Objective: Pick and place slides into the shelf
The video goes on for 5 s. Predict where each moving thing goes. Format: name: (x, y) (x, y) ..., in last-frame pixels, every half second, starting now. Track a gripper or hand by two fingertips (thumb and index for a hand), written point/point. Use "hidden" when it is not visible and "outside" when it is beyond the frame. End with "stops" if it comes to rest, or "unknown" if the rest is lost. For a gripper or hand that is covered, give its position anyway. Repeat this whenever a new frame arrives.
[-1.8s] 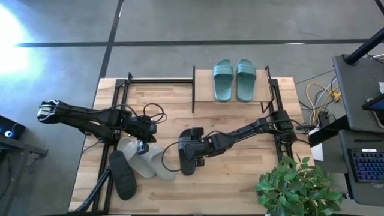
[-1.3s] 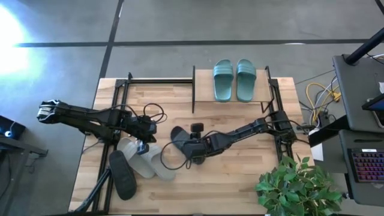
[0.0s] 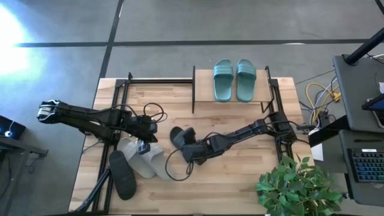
black slide sandal: (187, 145) (187, 142) (187, 139) (196, 133) (203, 125) (203, 112) stops
robot's left gripper: (158, 141)/(158, 141) (158, 141)/(158, 141) (158, 140)/(158, 140) (158, 140)/(158, 140) (158, 140)/(158, 140) (158, 140)/(158, 140) (158, 140)/(158, 140) (158, 140)/(158, 140) (158, 140)/(158, 140) (153, 134)/(153, 134) (145, 137)/(145, 137)
robot's right gripper: (188, 147)/(185, 141) (184, 142)/(182, 138) (184, 135)/(183, 134) (197, 127)/(197, 127) (202, 114)/(202, 114) (203, 101)/(203, 100) (205, 106)/(205, 102) (203, 122)/(203, 116) (186, 155)/(188, 151) (172, 146)/(173, 140) (161, 151)/(161, 144)

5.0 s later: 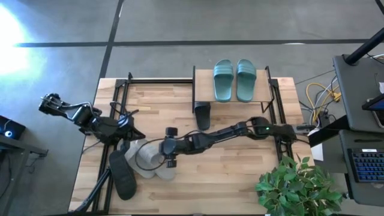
light grey slide sandal: (157, 161) (157, 161) (157, 160) (160, 154) (166, 130) (200, 132) (213, 144) (216, 145) (219, 146) (218, 147) (217, 149)
robot's right gripper: (161, 151)/(161, 144) (160, 152)/(160, 145) (157, 155)/(156, 148) (158, 149)/(158, 147) (169, 125)/(169, 125) (202, 125)/(202, 125) (225, 141)/(225, 141) (226, 142)/(226, 142) (226, 140)/(226, 139) (220, 143)/(224, 135) (207, 143)/(211, 141)

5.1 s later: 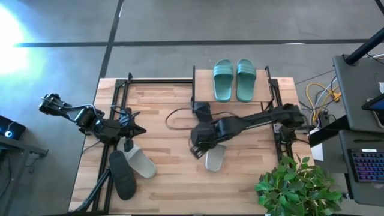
light grey slide sandal: (217, 149) (223, 142) (229, 134) (233, 127) (239, 119) stops
robot's left gripper: (146, 131)/(146, 131) (148, 133)/(148, 133) (151, 135)/(151, 135) stops
robot's right gripper: (201, 147)/(203, 145) (224, 138)/(224, 138) (208, 144)/(208, 144) (216, 158)/(216, 158) (244, 137)/(244, 137) (216, 143)/(216, 143) (206, 132)/(206, 132) (206, 123)/(206, 123) (210, 123)/(210, 123) (199, 128)/(199, 128) (206, 126)/(206, 126)

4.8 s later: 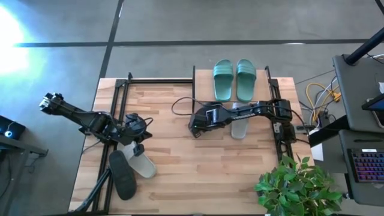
black slide sandal: (208, 113) (204, 116) (204, 116) (203, 113) (201, 105) (199, 101) stops
robot's left gripper: (152, 136)/(152, 136) (153, 136)/(153, 136) (152, 136)/(152, 136) (152, 136)/(152, 136) (152, 136)/(152, 136) (153, 136)/(153, 136) (152, 136)/(152, 136) (145, 142)/(145, 142) (129, 148)/(129, 148) (135, 151)/(135, 151) (136, 152)/(138, 156)
robot's right gripper: (202, 126)/(202, 126) (209, 121)/(209, 121) (206, 120)/(206, 120) (211, 140)/(211, 140) (205, 121)/(205, 121) (198, 122)/(198, 122) (187, 151)/(187, 150) (169, 140)/(172, 134) (183, 143)/(186, 136) (204, 147)/(206, 140) (211, 154)/(212, 146)

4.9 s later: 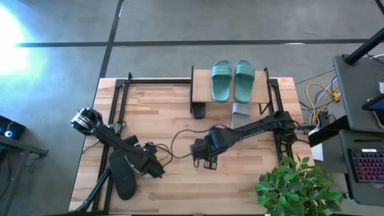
light grey slide sandal: (137, 158) (145, 155) (152, 151) (162, 148) (182, 144) (202, 141) (215, 139) (215, 140) (215, 140) (217, 138) (221, 122)
passer-by's hand: outside outside outside outside outside outside (237, 14)/(240, 17) (230, 7)/(233, 9) outside outside outside
robot's left gripper: (137, 153)/(139, 156) (132, 147)/(136, 154) (136, 147)/(136, 148) (170, 137)/(170, 137) (209, 129)/(209, 129) (218, 128)/(218, 129) (213, 127)/(213, 136) (196, 141)/(195, 150) (199, 162)/(199, 163) (207, 164)/(206, 165) (223, 140)/(223, 140)
robot's right gripper: (210, 154)/(211, 146) (214, 155)/(215, 147) (214, 152)/(215, 144) (224, 117)/(229, 114) (236, 104)/(241, 101) (234, 109)/(239, 106) (234, 111)/(239, 109) (235, 112)/(239, 110) (235, 119)/(239, 117) (235, 126)/(239, 123) (235, 127)/(240, 125)

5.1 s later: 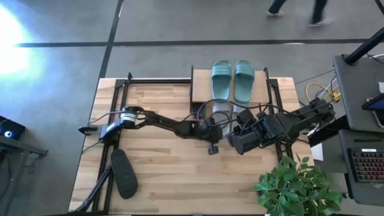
light grey slide sandal: (240, 118) (240, 118) (240, 118) (241, 117) (248, 112) (252, 110) stops
light grey slide sandal: (221, 118) (221, 117) (222, 117) (224, 115) (231, 110) (235, 107) stops
black slide sandal: (124, 174) (124, 174) (124, 174) (124, 174) (124, 174) (124, 174) (124, 174) (124, 174) (124, 174) (138, 163) (156, 149)
robot's left gripper: (223, 137)/(223, 138) (193, 152)/(193, 152) (173, 146)/(173, 147) (172, 145)/(172, 145) (173, 146)/(174, 147) (173, 147)/(173, 147) (144, 156)/(145, 157) (113, 179)/(118, 185) (112, 189)/(114, 197) (141, 166)/(143, 173) (139, 149)/(142, 157)
robot's right gripper: (235, 127)/(240, 125) (227, 137)/(229, 135) (212, 137)/(212, 137) (214, 130)/(214, 130) (225, 118)/(225, 118) (219, 127)/(219, 127) (202, 155)/(202, 155) (201, 155)/(201, 154) (200, 155)/(201, 152) (202, 156)/(203, 153) (205, 157)/(205, 154)

